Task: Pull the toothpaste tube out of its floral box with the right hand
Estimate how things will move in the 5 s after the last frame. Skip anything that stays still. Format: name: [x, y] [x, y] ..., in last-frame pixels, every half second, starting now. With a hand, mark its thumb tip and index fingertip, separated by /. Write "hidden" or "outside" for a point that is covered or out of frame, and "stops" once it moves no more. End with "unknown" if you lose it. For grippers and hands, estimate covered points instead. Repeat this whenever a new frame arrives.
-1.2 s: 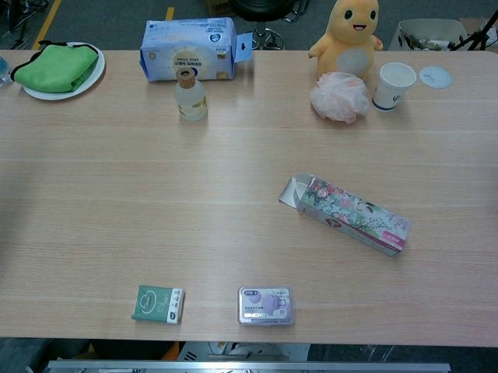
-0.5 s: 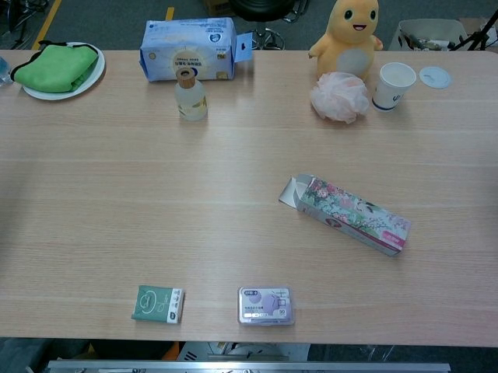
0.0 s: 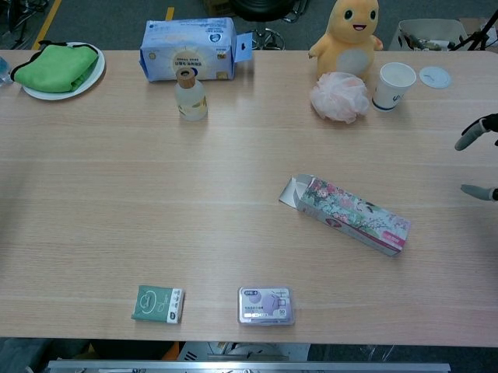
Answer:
floral toothpaste box: [350, 215] [350, 215] [350, 215] [350, 215] [350, 215] [350, 215] [349, 211] [349, 211] [364, 196] [409, 167] [424, 175]
right robot hand: [461, 187]/[457, 148] [395, 199]/[387, 152] [363, 220]/[349, 173] [360, 233]/[342, 179] [355, 241]/[340, 184] [356, 242]/[346, 185] [352, 235]/[343, 187] [351, 231]/[345, 189] [366, 217]/[362, 173] [409, 188]/[404, 140] [426, 192]/[415, 147]

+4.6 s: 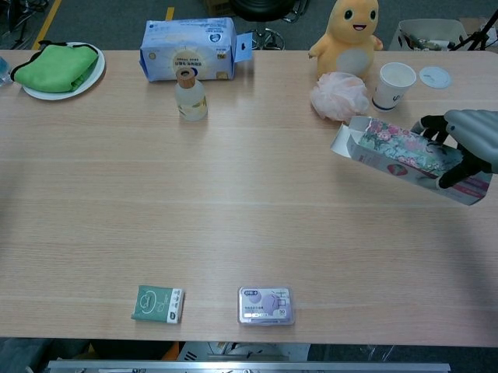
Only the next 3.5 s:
floral toothpaste box: [419, 160] [425, 178] [432, 193] [449, 194] [452, 181] [456, 168] [453, 172] [451, 176]
floral toothpaste tube: hidden hidden hidden [366, 195] [357, 187] [350, 179] [343, 182] [337, 185]
right robot hand: [419, 181]/[413, 133] [427, 194]/[415, 151] [442, 206]/[423, 167] [475, 208]/[449, 173] [483, 197]/[455, 158] [490, 184]/[462, 143] [485, 190]/[450, 146] [480, 194]/[440, 148]

